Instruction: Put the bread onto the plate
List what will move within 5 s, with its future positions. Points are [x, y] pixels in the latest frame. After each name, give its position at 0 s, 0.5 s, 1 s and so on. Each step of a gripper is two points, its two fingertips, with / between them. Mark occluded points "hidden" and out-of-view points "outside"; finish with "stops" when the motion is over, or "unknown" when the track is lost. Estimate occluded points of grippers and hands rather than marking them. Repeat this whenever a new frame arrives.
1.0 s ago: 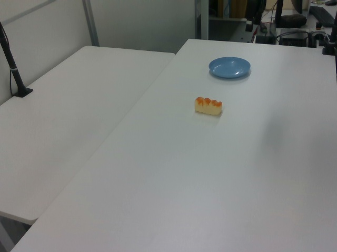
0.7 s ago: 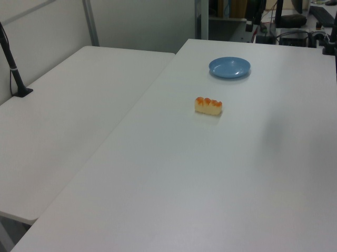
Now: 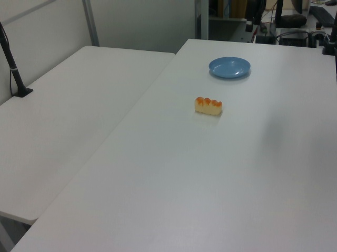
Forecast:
small bread loaf: [209, 106] [209, 106] [209, 106] [209, 106] [209, 106] [209, 106] [209, 106] [207, 104] [215, 71] [227, 47] [231, 58]
gripper: [256, 25]/[249, 32] [256, 25]/[249, 32] [255, 26]/[252, 34] [247, 40]/[244, 48] [233, 60]/[225, 69] [223, 77]/[215, 86] [215, 97]/[206, 109] [212, 104]/[207, 111] [218, 73]/[215, 77] [231, 47]/[228, 52] [235, 57]/[233, 62]

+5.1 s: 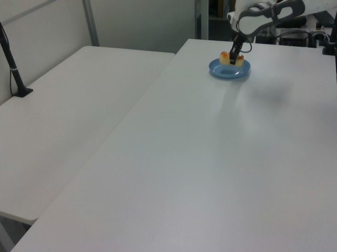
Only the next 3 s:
small bread loaf: [232, 59] [230, 64] [230, 67] stops
gripper: [235, 59]/[233, 64] [233, 64]/[231, 69] [236, 56]/[231, 67] [248, 28]/[237, 35] [265, 13]/[250, 19] [260, 23]/[248, 31] [254, 28]/[246, 37]

